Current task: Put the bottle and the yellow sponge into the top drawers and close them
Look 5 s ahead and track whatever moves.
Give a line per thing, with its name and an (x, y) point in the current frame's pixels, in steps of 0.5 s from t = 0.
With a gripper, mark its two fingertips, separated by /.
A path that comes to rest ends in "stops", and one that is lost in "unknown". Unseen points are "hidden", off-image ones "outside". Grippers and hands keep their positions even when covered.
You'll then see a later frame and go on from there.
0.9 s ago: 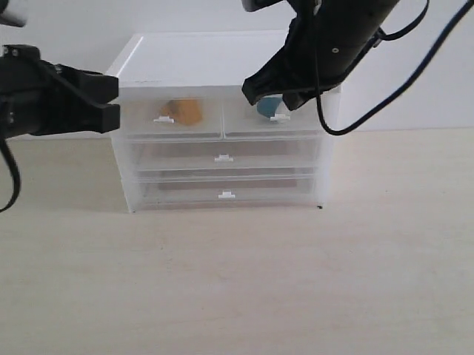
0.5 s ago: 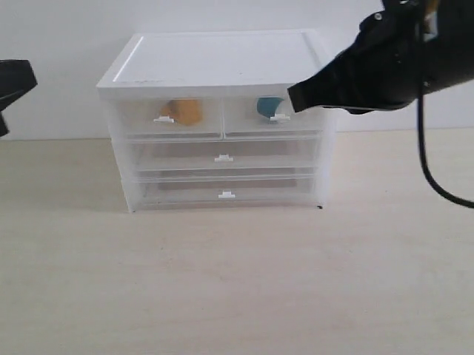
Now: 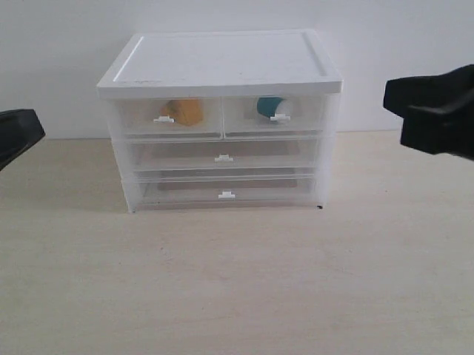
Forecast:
robot's left gripper: (33, 119)/(36, 119) (36, 132)/(39, 132) (33, 130)/(36, 130) outside outside outside outside stops
robot's right gripper: (392, 95)/(392, 94) (401, 109)/(401, 109) (401, 109)/(401, 109) (401, 109)/(401, 109) (401, 109)/(401, 109) (401, 109)/(402, 109) (401, 109)/(402, 109) (401, 109)/(402, 109) (404, 119)/(405, 119) outside outside

